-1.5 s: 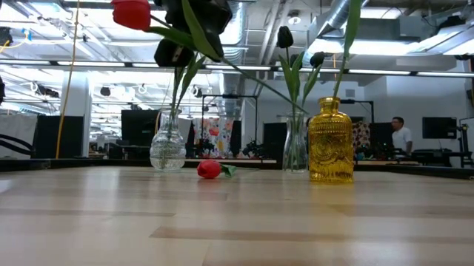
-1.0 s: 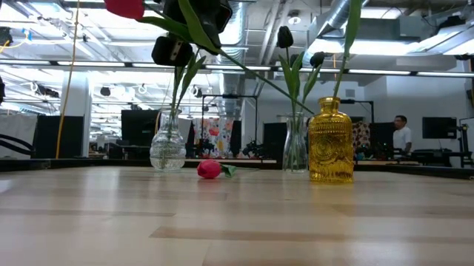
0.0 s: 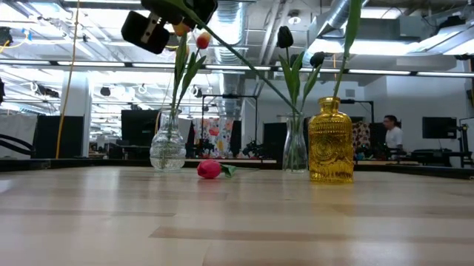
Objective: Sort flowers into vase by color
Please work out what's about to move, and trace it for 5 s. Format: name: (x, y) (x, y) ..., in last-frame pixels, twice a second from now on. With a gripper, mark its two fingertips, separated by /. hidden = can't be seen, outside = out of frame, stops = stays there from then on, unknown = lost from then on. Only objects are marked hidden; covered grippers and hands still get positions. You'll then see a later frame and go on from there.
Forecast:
red tulip: (194, 26) (226, 22) (258, 17) (278, 15) (278, 15) (278, 15) (278, 15) (285, 17) (293, 20) (323, 11) (333, 11)
robot's left gripper: (187, 9)/(187, 8) outside outside outside outside outside outside outside outside outside (207, 11)/(210, 3)
robot's right gripper: outside outside outside outside (262, 2)/(259, 3) (261, 3)/(260, 3) (261, 3)/(260, 3) outside outside outside outside

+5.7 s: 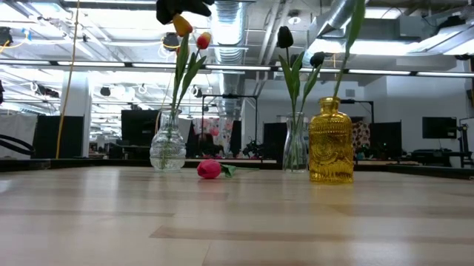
red tulip: hidden hidden hidden (350, 12) (344, 16) (330, 25) (324, 37) (320, 50) (311, 68) stops
robot's right gripper: outside outside outside outside outside outside (318, 21)/(318, 22) (316, 29)/(316, 30) (314, 37)/(314, 40) (315, 48)/(317, 52) (323, 36)/(325, 42)

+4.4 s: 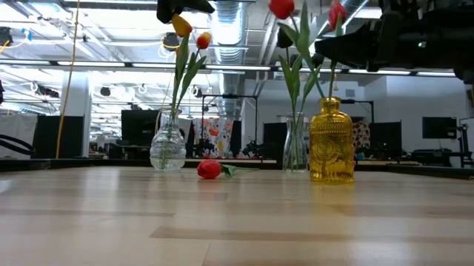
robot's left gripper: (213, 10)/(216, 1) (213, 10)/(216, 1) (213, 10)/(216, 1) (215, 12)/(218, 4) (234, 79)/(238, 75) (237, 114)/(242, 113) (240, 137)/(246, 139) (243, 144)/(250, 146) (245, 156)/(252, 159) (241, 168)/(247, 171) (244, 173)/(251, 175)
robot's right gripper: (314, 46)/(315, 50) (322, 40)/(324, 45) (333, 28)/(335, 35) (363, 13)/(365, 22) (368, 18)/(370, 24) (368, 19)/(370, 25) (368, 22)/(370, 27) stops

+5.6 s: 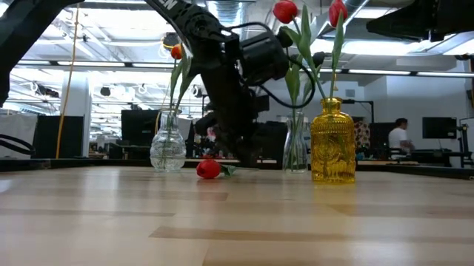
red tulip: (221, 169) (221, 169) (221, 169) (221, 169) (216, 168) (210, 159) (190, 145) (181, 111) (192, 92) (207, 79) (222, 68)
robot's left gripper: (245, 165)/(252, 168) (234, 163)/(241, 166) (234, 168)/(241, 170) (230, 171)/(236, 173) (232, 173)/(233, 173) (230, 166)/(230, 166) (213, 158)/(213, 158) (196, 121)/(196, 122) (202, 84)/(202, 85) (217, 78)/(217, 78) (235, 74)/(234, 74)
robot's right gripper: (367, 26)/(369, 29) (367, 26)/(369, 29) (367, 26)/(369, 29) (367, 26)/(369, 29) (367, 26)/(369, 29) (367, 26)/(369, 29) (367, 26)/(369, 29) (373, 6)/(369, 13) outside outside outside

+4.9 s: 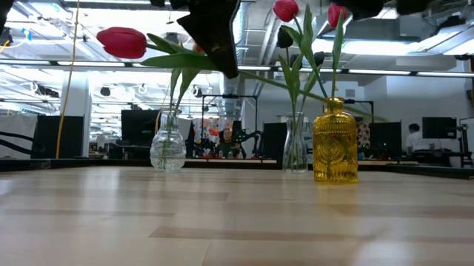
red tulip: (219, 68) (232, 67) (235, 66) (234, 66) (243, 59) (303, 21) (371, 19) (385, 27) (382, 30) (370, 31) (369, 30)
robot's left gripper: (231, 75)/(231, 75) (246, 71)/(246, 71) (251, 69)/(251, 69) (251, 69)/(251, 69) (261, 65)/(263, 66) outside outside outside outside outside outside
robot's right gripper: outside (289, 28)/(281, 31) (276, 60)/(270, 57) (285, 83)/(282, 80) (284, 81)/(283, 80) (322, 35)/(321, 35) (364, 27)/(363, 27) (346, 3)/(346, 4) outside outside outside

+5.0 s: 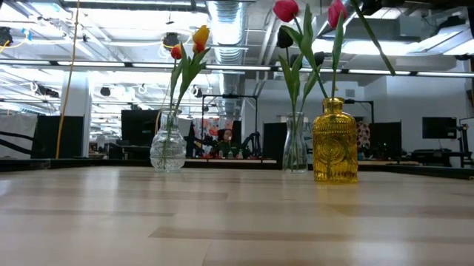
red tulip: (369, 30) (344, 28) (339, 34) (336, 35) (334, 35) (332, 33) (328, 36) (321, 41) (316, 41) (318, 42) (319, 48)
robot's left gripper: outside outside outside outside outside outside outside outside outside outside (309, 16)/(309, 16)

